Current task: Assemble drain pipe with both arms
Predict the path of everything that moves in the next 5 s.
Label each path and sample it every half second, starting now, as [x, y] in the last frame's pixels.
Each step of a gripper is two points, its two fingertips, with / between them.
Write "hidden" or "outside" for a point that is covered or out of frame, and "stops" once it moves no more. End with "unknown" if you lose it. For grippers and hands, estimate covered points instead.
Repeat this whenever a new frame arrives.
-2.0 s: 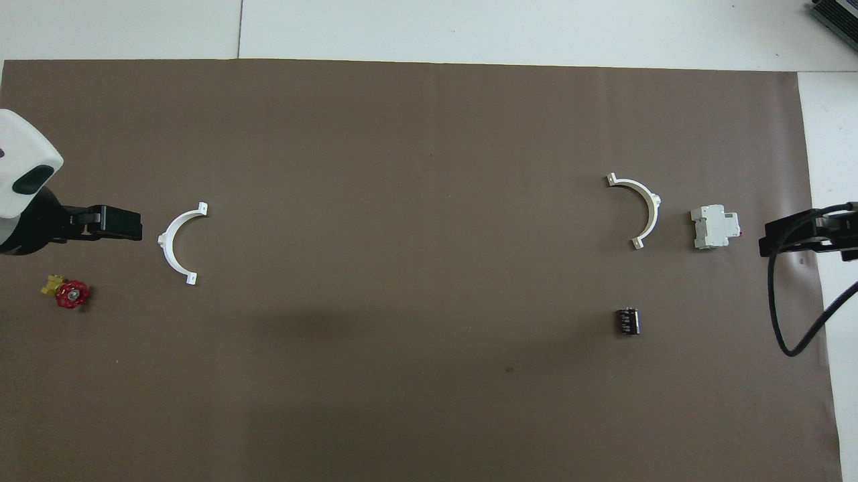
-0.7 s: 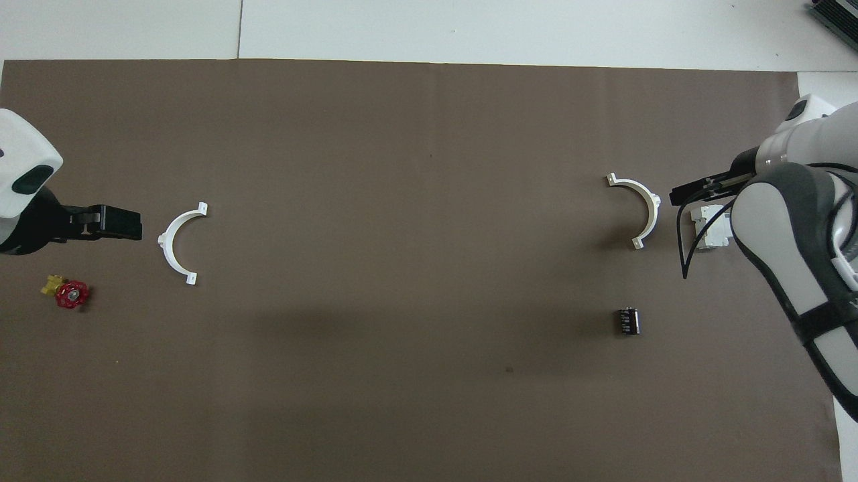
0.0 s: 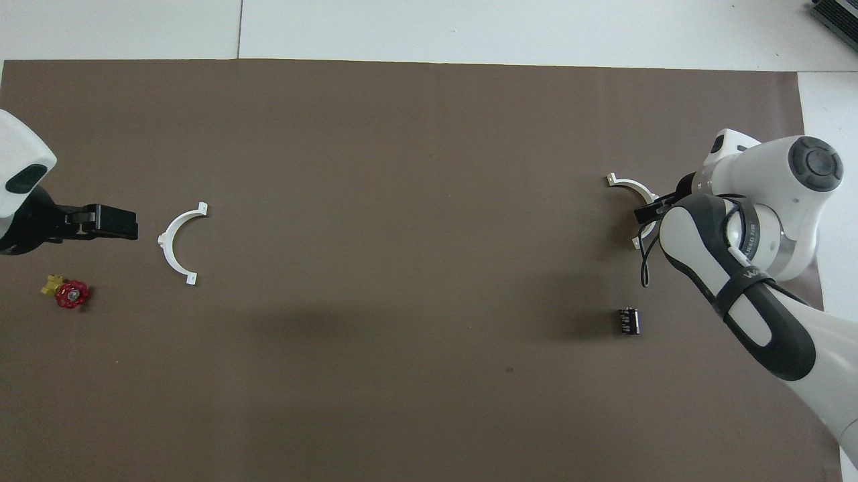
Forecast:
white half-ring pipe clamp: [635, 210] [637, 213] [613, 200] [513, 211] [451, 239] [438, 246] stops
robot's right gripper: [678, 195]/[642, 212] [665, 202]/[653, 208] [640, 193]/[631, 195] [536, 216]/[526, 214] [471, 250]/[462, 247] [459, 255]/[450, 253] [454, 257]/[445, 255] [455, 258]/[446, 256] [463, 260]/[435, 252] [505, 237]/[454, 228] [653, 211]/[593, 206]

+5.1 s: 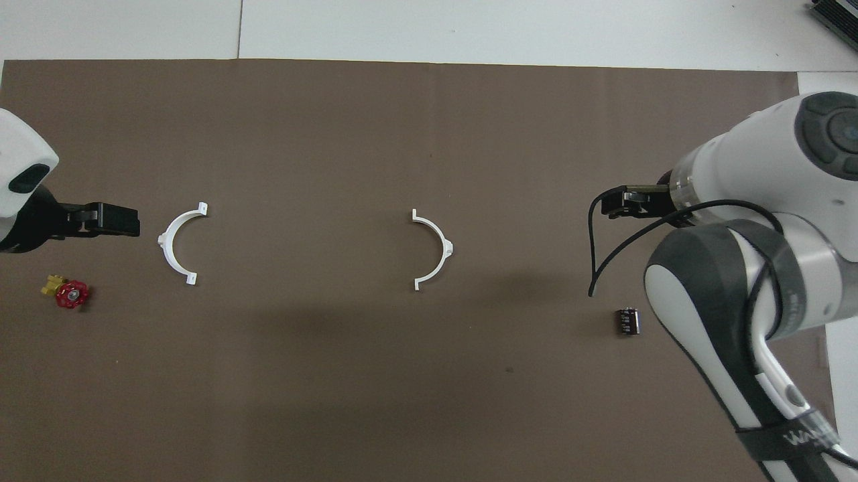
white half-ring pipe clamp: [182, 244] [182, 244] [182, 244] [182, 244] [182, 244] [182, 244] [185, 245] [233, 226] [315, 232] [373, 250] [385, 256]
robot's left gripper: [130, 227]/[59, 231] [129, 241]/[63, 248] [177, 261]/[123, 270] [192, 263]/[144, 275] [195, 258]/[151, 278] [195, 257]/[153, 276] [184, 263]/[170, 270] [202, 253]/[198, 255] [320, 250]/[318, 253] [385, 276]/[383, 280] [386, 274]/[384, 278]
robot's right gripper: [678, 216]/[617, 213] [763, 244]/[699, 240] [813, 244]/[746, 242] [843, 245]/[767, 248] [843, 246]/[767, 248] [847, 241]/[770, 244] [852, 236]/[774, 244] stops

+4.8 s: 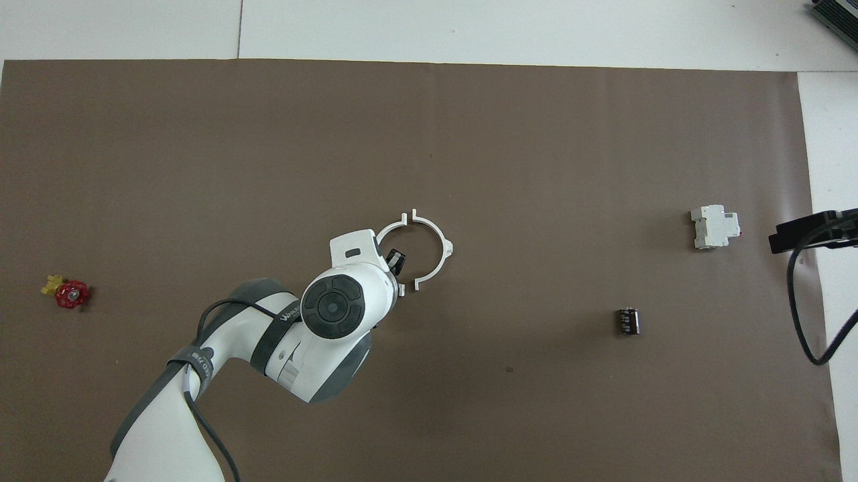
white half-ring pipe clamp: [389, 254] [382, 257] [374, 252] [367, 247] [374, 249] [383, 247] [389, 246] [393, 247] stops
robot's left gripper: [389, 276]/[387, 279] [382, 278]/[380, 282] [373, 269]/[372, 273] [375, 269]/[373, 273] [383, 275]/[382, 279] [392, 269]/[391, 273] [395, 267]/[394, 270] [400, 268]/[399, 272] [402, 268]/[399, 276] [408, 253]/[390, 294] [403, 227]/[382, 271]

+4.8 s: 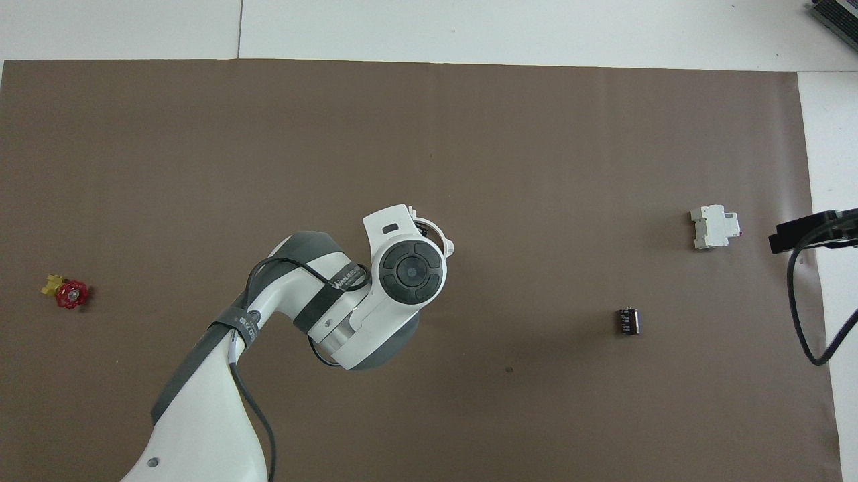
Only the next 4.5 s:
robot's left gripper: [408, 243]/[389, 286] [336, 209]/[300, 254] [126, 212]/[61, 246] [69, 251]/outside [90, 239]/[19, 245] [97, 234]/[23, 237] [98, 233]/[24, 235] [94, 233]/[19, 235] [90, 228]/[14, 231] [89, 226]/[14, 229]

